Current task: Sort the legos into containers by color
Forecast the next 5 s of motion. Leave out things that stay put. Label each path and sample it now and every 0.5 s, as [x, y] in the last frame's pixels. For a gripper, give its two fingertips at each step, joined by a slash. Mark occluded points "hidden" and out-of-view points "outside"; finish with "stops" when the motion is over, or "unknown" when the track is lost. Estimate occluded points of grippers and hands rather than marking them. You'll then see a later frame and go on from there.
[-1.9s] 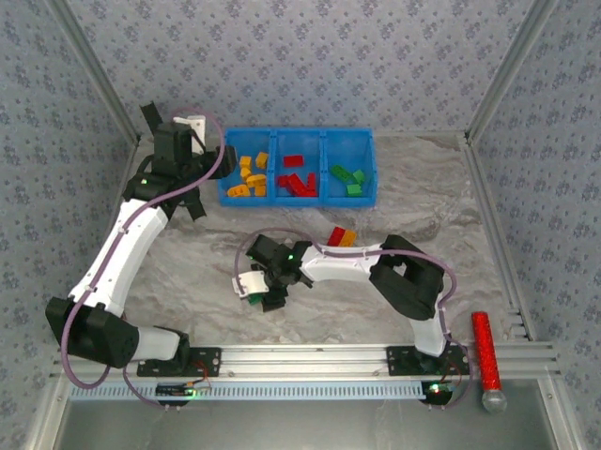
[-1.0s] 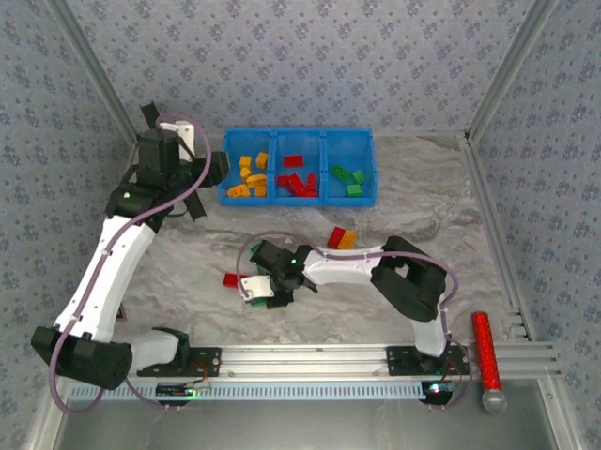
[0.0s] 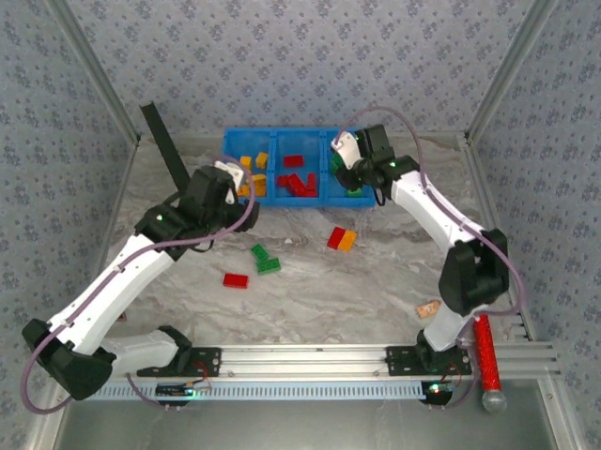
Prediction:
green lego brick: [337, 162] [339, 169] [340, 173] [340, 173] hidden [346, 177] stops
yellow lego brick: [347, 240] [347, 240] [347, 240] hidden hidden hidden hidden hidden [347, 202] hidden hidden
robot's left gripper: [223, 198]/[251, 206] [283, 231]/[307, 245] [323, 236]/[345, 250] [341, 243]/[360, 256] [341, 241]/[360, 254] [346, 243]/[364, 254] [348, 240]/[354, 243] [344, 241]/[348, 244] [313, 189]/[319, 192] [255, 169]/[260, 170] [251, 167]/[256, 167]
robot's right gripper: [342, 174]/[350, 168] [343, 173]/[351, 169] [344, 179]/[352, 174] [344, 180]/[357, 172] [341, 180]/[357, 171] [343, 161]/[361, 152] [357, 171]/[379, 162] [392, 195]/[431, 194] [415, 211]/[452, 224] [387, 238]/[419, 249] [364, 245]/[395, 255]

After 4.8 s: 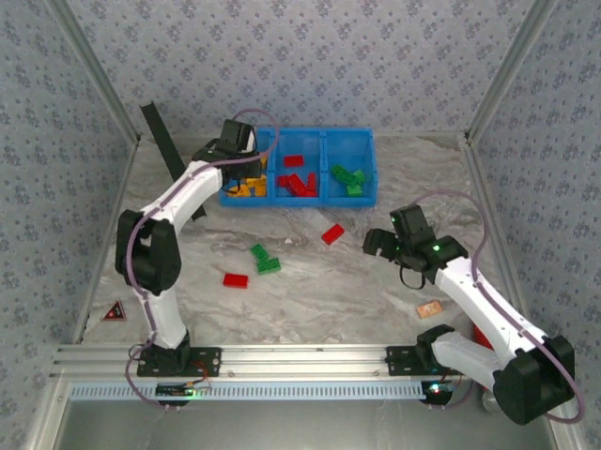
red lego brick: [332, 234] [332, 234] [332, 234] [332, 234] [334, 236] [336, 238] [335, 238] hidden [302, 184] stops
robot's left gripper: [249, 165]/[254, 166] [252, 171]/[256, 171] [246, 177]/[261, 176] [240, 164]/[257, 164] [235, 156]/[254, 157] [232, 171]/[252, 172] [222, 216]/[243, 216] [223, 256]/[244, 253] [221, 276]/[245, 271] [214, 293]/[237, 282] [218, 291]/[238, 276]
robot's right gripper: [372, 243]/[403, 253] [353, 244]/[385, 253] [339, 236]/[370, 244] [326, 229]/[355, 237] [323, 231]/[346, 236] [335, 235]/[344, 236] [316, 197]/[325, 195] [298, 169]/[306, 166] [300, 178]/[308, 175] [296, 178]/[308, 172] [294, 178]/[308, 170]

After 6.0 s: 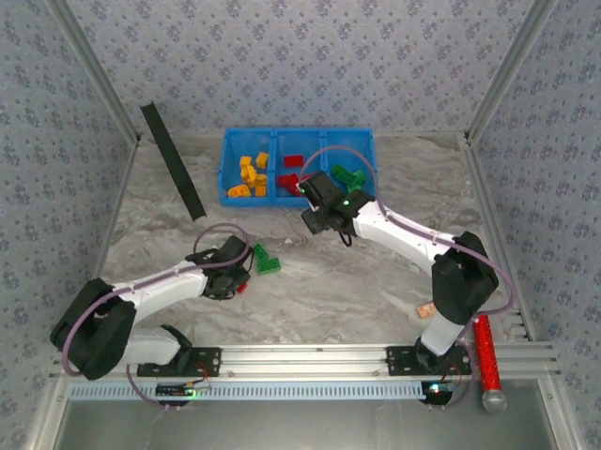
red lego brick: [238, 284] [239, 287] hidden hidden hidden hidden [303, 169] stops
green lego brick: [269, 266] [269, 266] [269, 266] [269, 266] [269, 266] [269, 266] [269, 266] [268, 267] [275, 258] [313, 207] [351, 156]
robot's left gripper: [226, 287]/[240, 276] [232, 283]/[241, 278] [261, 202]/[272, 199] [284, 172]/[293, 170] [293, 165]/[310, 162] [278, 143]/[299, 141] [211, 137]/[240, 136] [186, 146]/[220, 148] [175, 152]/[212, 155] [172, 161]/[209, 164] [173, 163]/[210, 167]
robot's right gripper: [313, 218]/[330, 208] [340, 239]/[359, 231] [357, 269]/[376, 264] [334, 285]/[352, 272] [324, 292]/[339, 273] [314, 302]/[323, 275] [282, 284]/[283, 255] [272, 281]/[269, 257] [273, 275]/[273, 266] [320, 226]/[323, 219] [353, 167]/[360, 164]

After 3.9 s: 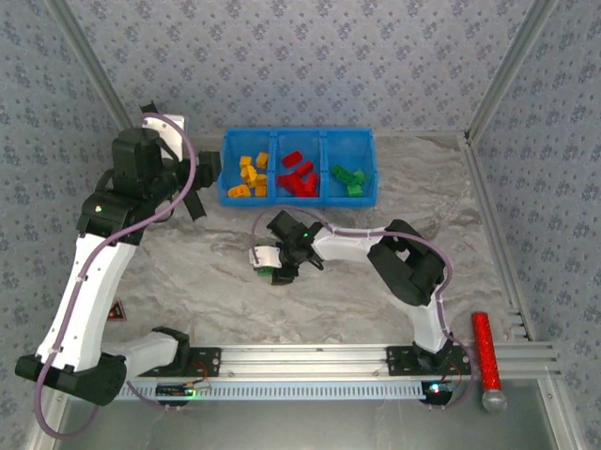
green lego brick: [268, 268] [306, 217] [344, 166] [355, 160] hidden hidden [360, 160] [360, 160] [360, 160] hidden hidden
robot's left gripper: [177, 152]/[213, 154] [171, 158]/[209, 162] [172, 162]/[210, 166] [173, 163]/[211, 168] [173, 165]/[211, 169] [165, 168]/[205, 172] [165, 169]/[205, 173] [164, 173]/[204, 177] [164, 173]/[205, 177] [167, 177]/[206, 181] [169, 178]/[208, 181]
robot's right gripper: [273, 278]/[272, 262] [304, 251]/[306, 243] [355, 174]/[362, 170] [349, 160]/[356, 157] [347, 164]/[360, 156] [317, 177]/[336, 163] [260, 249]/[279, 236] [255, 261]/[272, 247] [259, 259]/[267, 252] [308, 230]/[316, 225] [359, 184]/[368, 182]

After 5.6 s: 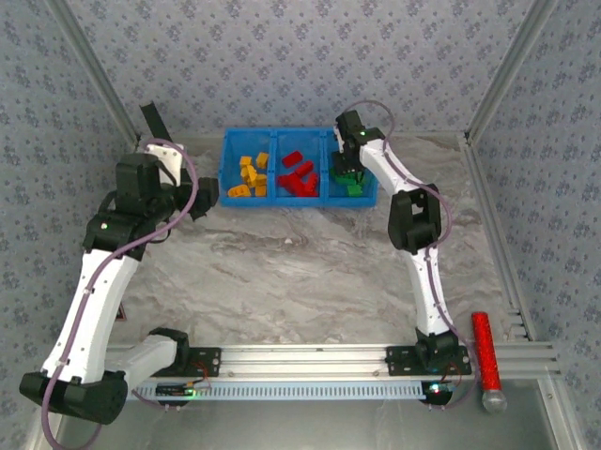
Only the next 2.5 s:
robot's left gripper: [173, 179]/[211, 182] [176, 180]/[213, 182] [172, 228]/[207, 226] [167, 227]/[200, 224] [169, 219]/[201, 216] [170, 219]/[201, 216]
robot's right gripper: [342, 169]/[351, 167] [337, 166]/[358, 160] [378, 199]/[414, 195] [391, 229]/[425, 229] [404, 231]/[438, 233] [399, 215]/[431, 215]

